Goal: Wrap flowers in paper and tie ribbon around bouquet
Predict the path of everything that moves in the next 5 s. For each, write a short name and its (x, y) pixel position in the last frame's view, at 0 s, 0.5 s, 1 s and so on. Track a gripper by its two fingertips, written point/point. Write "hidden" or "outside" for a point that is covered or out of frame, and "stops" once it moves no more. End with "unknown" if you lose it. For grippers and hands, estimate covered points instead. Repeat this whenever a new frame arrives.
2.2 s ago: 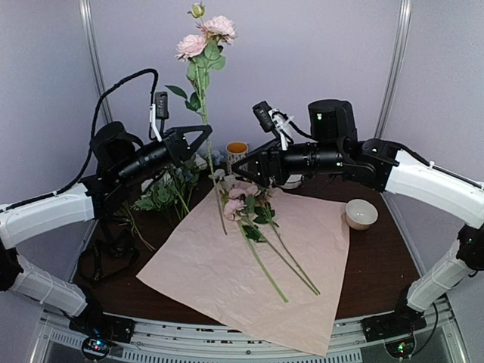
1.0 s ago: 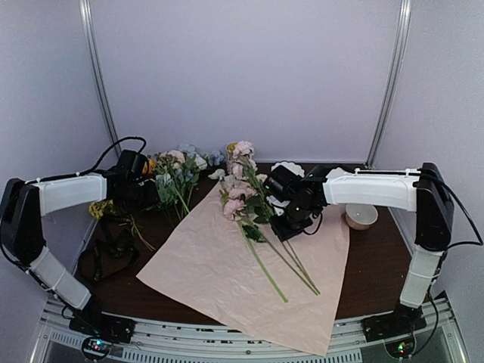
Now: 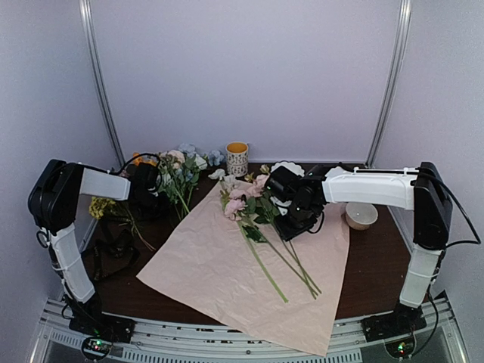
white hydrangea bunch: (155, 195) (161, 158) (167, 120) (208, 108) (243, 144) (256, 200) (258, 214) stops
dusty pink rose stem: (130, 208) (130, 208) (130, 208) (130, 208) (130, 208) (130, 208) (132, 206) (135, 204) (151, 172) (180, 114) (206, 113)
robot's left gripper: (165, 216)/(171, 212) (143, 204)/(144, 204) (150, 138)/(150, 138) (230, 139)/(231, 139) (212, 145)/(225, 141) (126, 197)/(144, 190) (127, 219)/(140, 213) (141, 212)/(147, 208) (146, 218)/(147, 217) (147, 164)/(147, 164) (221, 157)/(221, 158)
robot's right gripper: (283, 236)/(295, 230) (285, 230)/(297, 224) (262, 212)/(275, 206) (223, 178)/(238, 169) (254, 189)/(255, 188) (282, 241)/(294, 235) (284, 240)/(295, 234) (286, 236)/(297, 230) (288, 231)/(299, 225) (283, 226)/(294, 219) (240, 136)/(256, 131)

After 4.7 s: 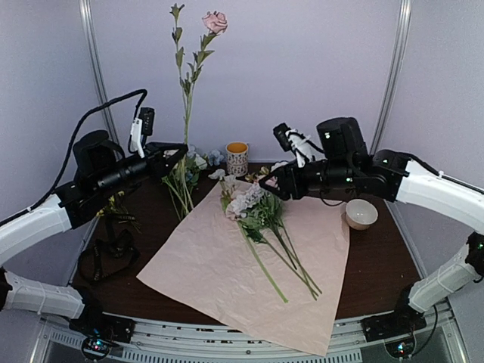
dusty pink rose stem: (193, 87) (217, 136) (242, 185) (255, 222) (251, 241) (250, 245) stops
yellow flower bunch: (113, 211) (112, 211) (112, 211) (111, 211) (110, 210) (110, 210) (110, 210) (112, 210) (115, 213) (119, 217) (141, 205)
robot's left gripper: (186, 148)/(186, 148) (234, 164)/(234, 165) (192, 158)/(207, 161) (123, 208)/(142, 198) (118, 208)/(135, 197) (118, 207)/(134, 198) (128, 217)/(141, 213) (149, 225)/(158, 223) (121, 215)/(138, 208) (138, 233)/(150, 227) (150, 240)/(151, 240)
robot's right gripper: (260, 184)/(274, 177) (234, 133)/(238, 132) (260, 167)/(261, 167) (269, 232)/(279, 226) (271, 233)/(282, 225) (277, 230)/(287, 222) (286, 230)/(295, 221) (294, 230)/(303, 220) (295, 230)/(304, 220) (299, 230)/(308, 220) (302, 228)/(311, 219)

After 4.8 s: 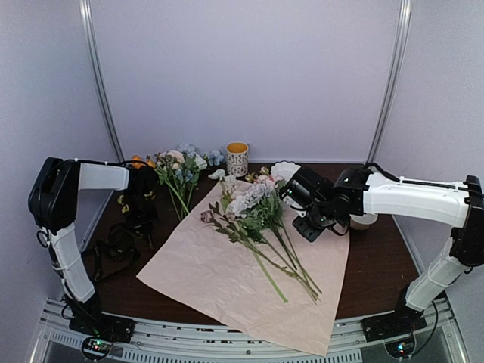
yellow flower bunch: (137, 210) (150, 193) (167, 122) (205, 117) (231, 145) (249, 206) (255, 239) (253, 244) stops
blue and pink flower bunch: (185, 175) (185, 175) (185, 175) (185, 175) (185, 175) (185, 175) (185, 175) (185, 175) (185, 176) (181, 182) (179, 186)
robot's left gripper: (149, 235)/(150, 235) (146, 226)/(147, 226) (168, 167)/(169, 167) (206, 176)/(207, 176) (186, 178)/(205, 186) (163, 196)/(175, 191) (171, 197)/(184, 191) (170, 196)/(182, 191) (172, 199)/(181, 195) (161, 198)/(166, 196) (153, 194)/(154, 194)
robot's right gripper: (302, 229)/(311, 219) (299, 225)/(309, 216) (262, 194)/(274, 183) (191, 139)/(203, 136) (229, 165)/(231, 164) (265, 214)/(279, 210) (267, 219)/(286, 213) (278, 216)/(297, 209) (292, 239)/(310, 233) stops

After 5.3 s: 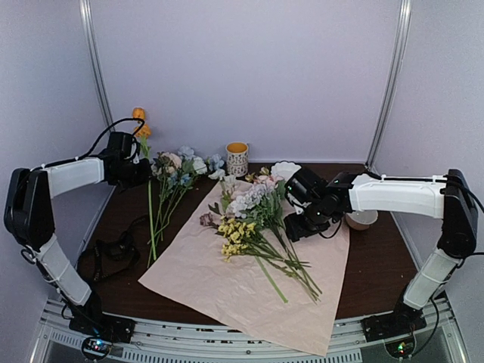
pink wrapping paper: (253, 263) (253, 263) (253, 263) (253, 263) (253, 263) (253, 263) (255, 263) (249, 262) (246, 263) (242, 263) (239, 263)
white hydrangea bunch: (259, 212) (259, 212) (259, 212) (259, 212) (259, 212) (259, 212) (259, 212) (255, 212) (252, 213) (249, 213) (246, 213)
dusty pink rose stem: (250, 247) (250, 247) (250, 247) (250, 247) (250, 247) (250, 247) (250, 247) (242, 247) (237, 246) (233, 246) (229, 245)
yellow flower bunch: (253, 244) (253, 244) (253, 244) (253, 244) (253, 244) (253, 244) (253, 244) (245, 243) (241, 242) (237, 242) (232, 242)
orange flower stem: (147, 168) (161, 106) (210, 103) (238, 132) (250, 167) (249, 193) (248, 197) (240, 193) (229, 205) (217, 217) (208, 226)
white flower stem: (244, 228) (244, 228) (244, 228) (244, 228) (244, 228) (244, 228) (244, 228) (239, 228) (235, 228) (231, 228) (228, 228)
pale pink flower stem: (257, 231) (257, 231) (257, 231) (257, 231) (257, 231) (257, 231) (257, 231) (251, 231) (248, 232) (244, 232) (240, 232)
robot's left gripper: (150, 177)/(151, 176) (149, 112)/(150, 112) (224, 136)/(224, 136) (218, 156)/(231, 154) (158, 253)/(183, 258) (146, 278)/(172, 285) (157, 282)/(157, 282) (147, 252)/(147, 252) (140, 244)/(140, 244) (135, 241)/(136, 241) (134, 240)/(135, 240)
robot's right gripper: (288, 235)/(306, 229) (264, 208)/(280, 201) (215, 193)/(233, 184) (240, 196)/(241, 196) (280, 228)/(281, 227) (278, 243)/(279, 242) (277, 243)/(278, 242) (257, 242)/(258, 242) (222, 245)/(223, 244) (223, 246)/(233, 244) (262, 251)/(272, 245)

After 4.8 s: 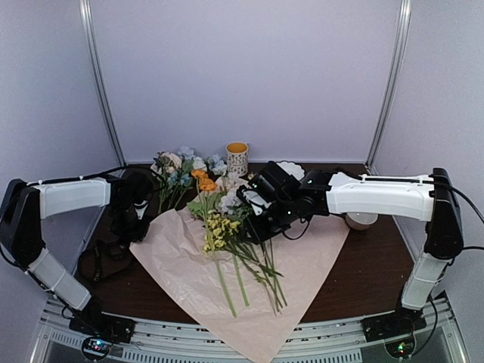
pink wrapping paper: (240, 263) (237, 262) (237, 262) (236, 262) (236, 262) (236, 262) (236, 262) (235, 257) (234, 250) (235, 247) (236, 245)
yellow flower bunch: (234, 242) (229, 241) (229, 241) (229, 241) (229, 241) (229, 241) (229, 241) (229, 241) (229, 241) (229, 239) (226, 236)
robot's left gripper: (135, 240)/(135, 240) (135, 233)/(135, 233) (136, 229)/(137, 229) (134, 214)/(151, 223) (189, 275)/(187, 305) (241, 315)/(221, 339) (251, 333)/(225, 351) (248, 331)/(241, 337) (248, 317)/(248, 317) (237, 279)/(237, 279) (231, 266)/(231, 266)
robot's right gripper: (244, 237)/(255, 232) (275, 254)/(285, 248) (283, 254)/(294, 248) (287, 264)/(299, 257) (290, 277)/(301, 271) (284, 279)/(295, 272) (285, 279)/(295, 271) (285, 284)/(295, 276) (283, 278)/(292, 269) (278, 264)/(286, 251) (267, 291)/(276, 276)

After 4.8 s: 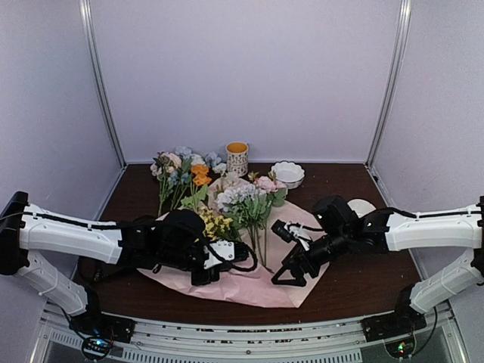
robot's left gripper: (232, 268)/(232, 268) (227, 267)/(227, 267) (208, 225)/(218, 243) (209, 252)/(217, 265) (208, 255)/(216, 268) (209, 244)/(219, 267) (207, 274)/(213, 288) (213, 282)/(213, 282) stops
robot's right gripper: (272, 282)/(282, 265) (266, 295)/(267, 293) (270, 309)/(270, 309) (268, 303)/(268, 303) (267, 276)/(267, 276) (267, 276)/(268, 276) (268, 276)/(269, 276) (272, 252)/(279, 251) (251, 273)/(255, 271) (271, 291)/(274, 290) (309, 286)/(312, 285)

